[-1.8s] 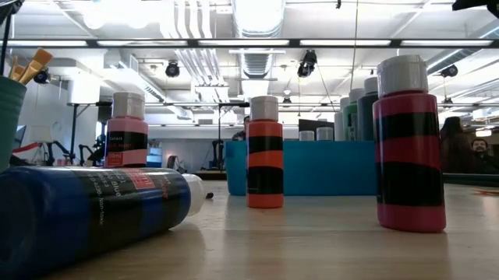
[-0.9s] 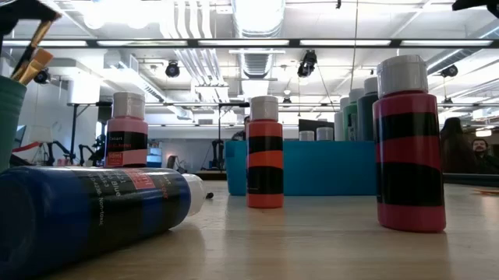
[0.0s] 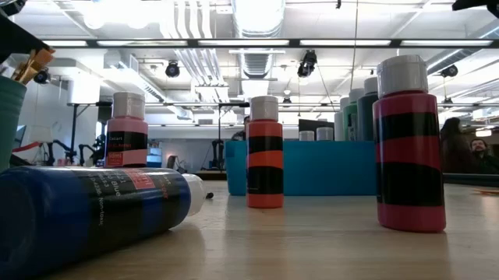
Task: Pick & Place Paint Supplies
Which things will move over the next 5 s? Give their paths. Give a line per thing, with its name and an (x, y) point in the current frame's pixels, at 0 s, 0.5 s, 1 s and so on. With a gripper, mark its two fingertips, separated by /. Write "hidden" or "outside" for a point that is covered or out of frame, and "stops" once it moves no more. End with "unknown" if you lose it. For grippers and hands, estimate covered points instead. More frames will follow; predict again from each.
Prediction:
robot's left gripper: (42, 43)/(42, 43) (42, 44)/(39, 41) outside outside outside outside outside (168, 40)/(176, 35) (174, 70)/(183, 67) (157, 87)/(166, 83) (154, 112)/(164, 108)

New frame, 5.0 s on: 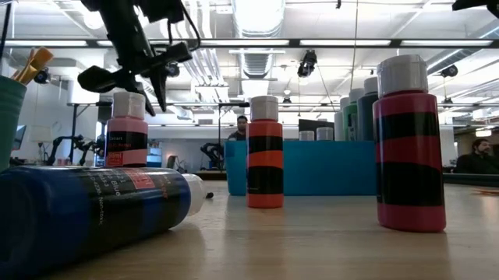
thin gray paintbrush: hidden hidden hidden hidden hidden hidden hidden hidden (170, 120) (172, 46) (128, 6)
robot's left gripper: (154, 112)/(164, 108) (147, 136)/(165, 132) (138, 158)/(157, 156) (136, 175)/(156, 175) (136, 186)/(152, 186) (140, 187)/(148, 187) (144, 187)/(145, 187) (145, 186)/(145, 186) (180, 131)/(180, 131) (186, 29)/(186, 29) outside

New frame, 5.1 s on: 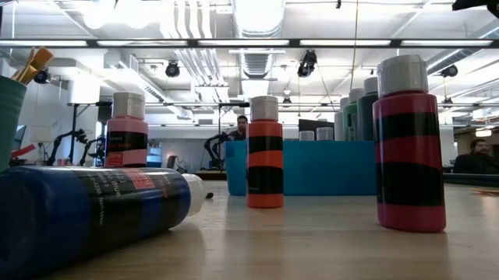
robot's left gripper: outside outside outside outside outside outside (34, 15)/(34, 15) (30, 51)/(30, 51) (32, 54)/(28, 47) outside outside

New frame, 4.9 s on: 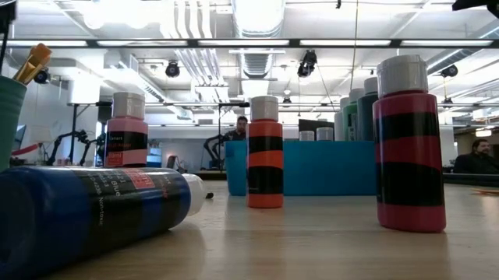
dark-handled paintbrush: (181, 194) (181, 194) (181, 194) (181, 194) (181, 194) (181, 194) (181, 194) (181, 194) (181, 194) (183, 188) (187, 165)
robot's left gripper: outside outside (185, 63)/(198, 55) (171, 92)/(187, 91) (161, 114)/(179, 115) (164, 150)/(187, 154) (161, 174)/(184, 173) (160, 182)/(183, 181) (162, 185)/(180, 183) (169, 185)/(175, 184) (179, 182)/(180, 182)

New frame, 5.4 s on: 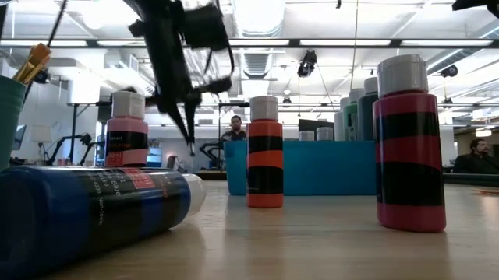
dark-handled paintbrush: (191, 146) (187, 51) (125, 1) hidden hidden hidden hidden hidden (2, 64) hidden hidden
robot's left gripper: (191, 142)/(191, 142) (194, 40)/(194, 40) outside outside outside outside outside (7, 13)/(7, 13) outside outside outside

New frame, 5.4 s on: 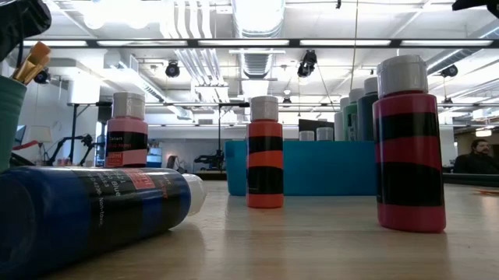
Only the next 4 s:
robot's left gripper: outside outside outside outside outside outside (156, 32)/(153, 9) (122, 92)/(134, 78) (127, 85)/(142, 66)

